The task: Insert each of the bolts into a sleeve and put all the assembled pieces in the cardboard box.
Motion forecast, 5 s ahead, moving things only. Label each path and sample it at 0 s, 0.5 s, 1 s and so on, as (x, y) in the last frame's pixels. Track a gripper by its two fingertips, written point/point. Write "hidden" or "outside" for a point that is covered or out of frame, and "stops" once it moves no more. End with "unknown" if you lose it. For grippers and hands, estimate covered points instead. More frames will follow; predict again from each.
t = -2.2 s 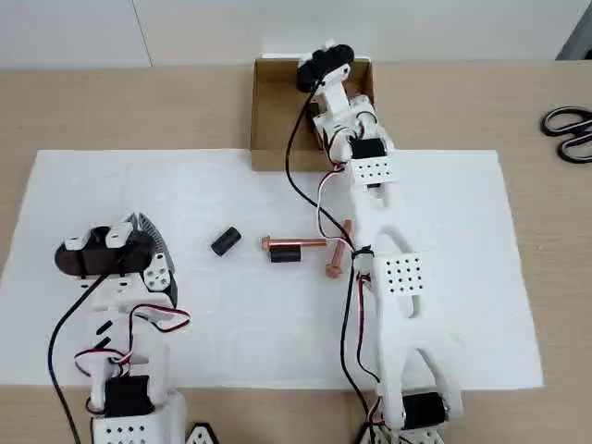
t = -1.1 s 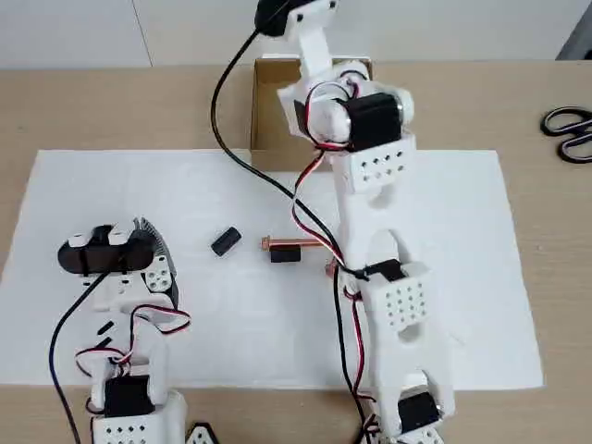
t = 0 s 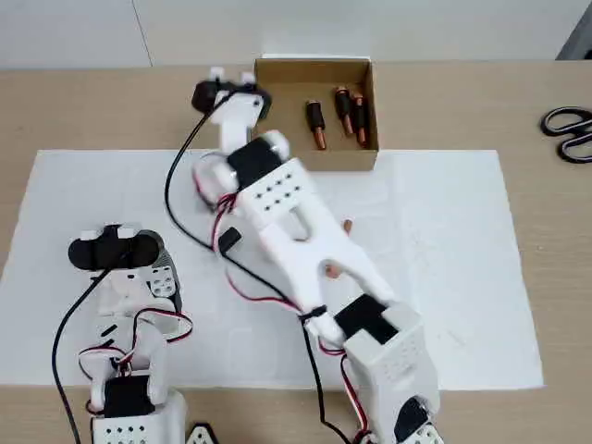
black sleeve: (226, 241) (226, 241) (226, 241) (228, 239) (254, 207) hidden (390, 97) (354, 124) (337, 220) (392, 222) (445, 223)
left gripper: (134, 230)/(141, 230) (105, 236)/(111, 235) (100, 234)/(106, 233) (100, 234)/(106, 233) (117, 233)/(123, 232) (172, 226)/(180, 226) (175, 225)/(183, 225) (186, 217)/(194, 218) (238, 210)/(247, 211) (286, 213)/(297, 216) (306, 215)/(326, 220)
right gripper: (212, 200)/(235, 195) (212, 229)/(235, 240) (216, 234)/(236, 246) (221, 232)/(235, 247) (247, 200)/(259, 214) (280, 162)/(298, 167) (360, 114)/(381, 119) (345, 131)/(366, 132) (327, 226)/(348, 224) (380, 227)/(402, 225) (433, 227)/(453, 227)

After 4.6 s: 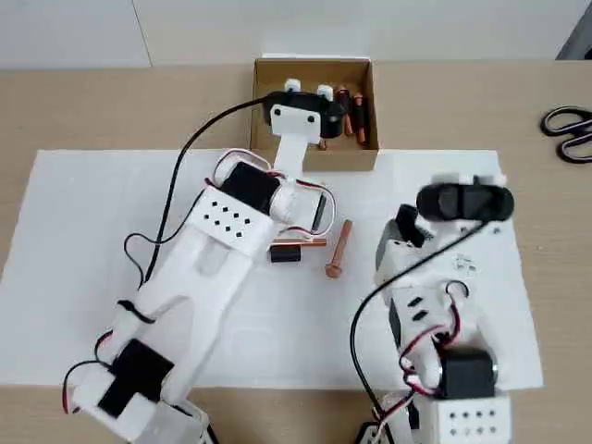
black sleeve: (407, 217) (454, 225) (470, 238) hidden hidden hidden hidden hidden hidden hidden hidden
copper bolt: (339, 250) (339, 250) (339, 250) (339, 250) (347, 253) (320, 241) (266, 220) (212, 198) (214, 218) (217, 238) (217, 242)
left gripper: (295, 215)/(307, 217) (309, 216)/(330, 220) (330, 230)/(359, 238) (328, 252)/(356, 259) (336, 263)/(354, 268) (307, 251)/(317, 257) (249, 224)/(255, 233) (191, 196)/(194, 208) (194, 214)/(195, 227) (196, 232)/(196, 247) (202, 239)/(218, 241)
right gripper: (394, 222)/(416, 220) (443, 228)/(462, 228) (460, 240)/(479, 241) (458, 247)/(476, 249) stops

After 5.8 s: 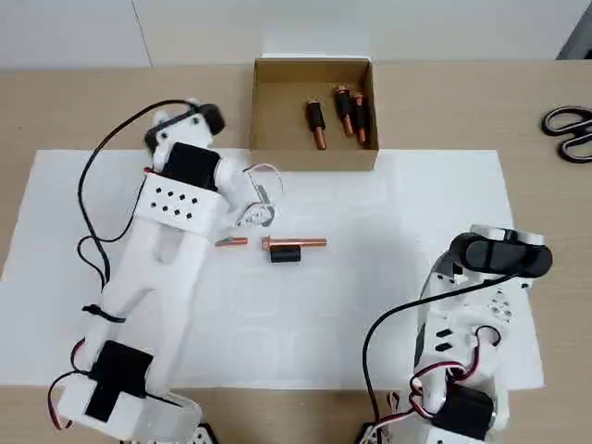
black sleeve: hidden hidden hidden hidden hidden (336, 234) (330, 219) (328, 218) (328, 219) hidden hidden
copper bolt: (217, 242) (217, 242) (218, 250) (218, 257) (229, 216) (242, 173) (264, 157) (299, 162) (322, 170) (322, 180) (322, 190)
left gripper: (215, 244)/(261, 222) (203, 247)/(228, 219) (200, 265)/(214, 241) (200, 265)/(205, 251) (207, 216)/(216, 204) (221, 165)/(233, 156) (246, 139)/(266, 135) (284, 142)/(307, 144) (309, 153)/(332, 158) (308, 165)/(331, 170) (308, 178)/(330, 183)
right gripper: (457, 247)/(475, 249) (451, 255)/(470, 256) (451, 255)/(470, 256) (451, 255)/(470, 256) (439, 254)/(458, 254) (348, 244)/(368, 239) (320, 226)/(340, 217) (318, 222)/(337, 212) stops

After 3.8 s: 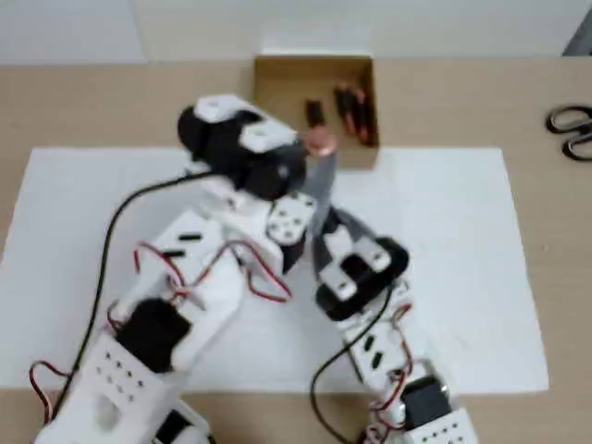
black sleeve: (328, 219) hidden hidden hidden (328, 216) (344, 214) (375, 193) (386, 166) hidden hidden hidden
copper bolt: (322, 166) (322, 176) (322, 186) (324, 200) (328, 211) (344, 208) (375, 186) (386, 159) hidden hidden hidden
left gripper: (309, 148)/(332, 154) (309, 160)/(331, 166) (308, 173)/(331, 178) (307, 190)/(332, 199) (280, 201)/(321, 216) (218, 205)/(258, 213) (186, 216)/(194, 216) (191, 212)/(198, 213) (194, 212)/(200, 213) stops
right gripper: (318, 222)/(337, 211) (318, 220)/(336, 210) (317, 218)/(336, 209) (317, 217)/(337, 207) (317, 216)/(339, 205) (333, 213)/(355, 202) (364, 193)/(386, 186) (363, 140)/(383, 135) (332, 85)/(350, 79) (304, 96)/(321, 90) (287, 105)/(304, 99)

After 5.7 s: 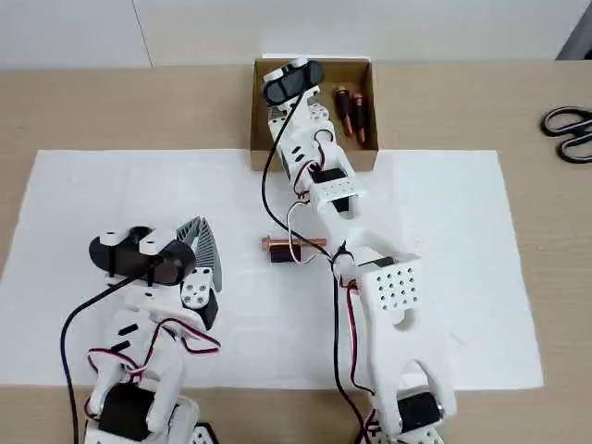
left gripper: (198, 216)/(204, 217) (198, 216)/(204, 217) (198, 216)/(204, 217) (198, 216)/(204, 217) (198, 216)/(204, 217) (199, 219)/(206, 220) (202, 223)/(209, 224) (170, 223)/(177, 225) (114, 223)/(122, 223) (58, 222)/(66, 221) (49, 223)/(57, 222)
right gripper: (283, 108)/(302, 103) (286, 112)/(306, 105) (288, 115)/(311, 108) (288, 153)/(306, 141) (285, 207)/(298, 189) (282, 250)/(293, 229) (284, 261)/(293, 238) (285, 265)/(293, 241) (285, 267)/(293, 242) stops

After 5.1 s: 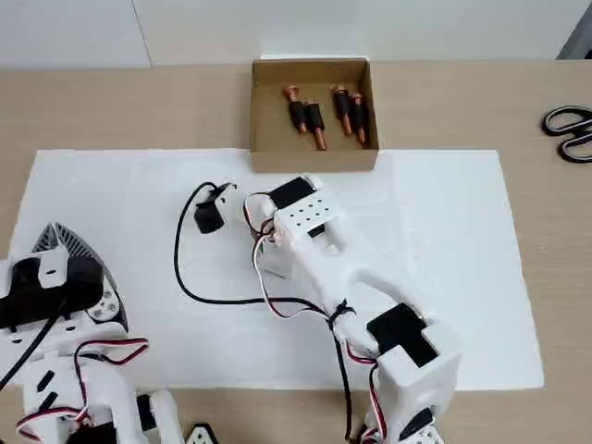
black sleeve: hidden hidden hidden (287, 252) hidden hidden hidden hidden hidden (376, 163) (409, 219)
copper bolt: hidden (293, 243) hidden hidden hidden (293, 235) (293, 228) (294, 227) hidden (294, 227) (294, 227)
left gripper: (50, 223)/(57, 222) (50, 223)/(57, 222) (44, 226)/(52, 225) (38, 230)/(46, 229) (36, 231)/(44, 230) (37, 231)/(44, 230) (37, 231)/(44, 230) (37, 231)/(44, 230) (37, 231)/(44, 230) (162, 218)/(169, 218) (183, 228)/(191, 228)
right gripper: (282, 271)/(290, 245) (284, 269)/(290, 244) (284, 264)/(290, 239) (284, 258)/(290, 234) (282, 262)/(288, 237) (279, 269)/(287, 242) (280, 267)/(288, 241) (280, 264)/(287, 246) (290, 232)/(298, 216) (369, 174)/(388, 165) (398, 225)/(418, 218)

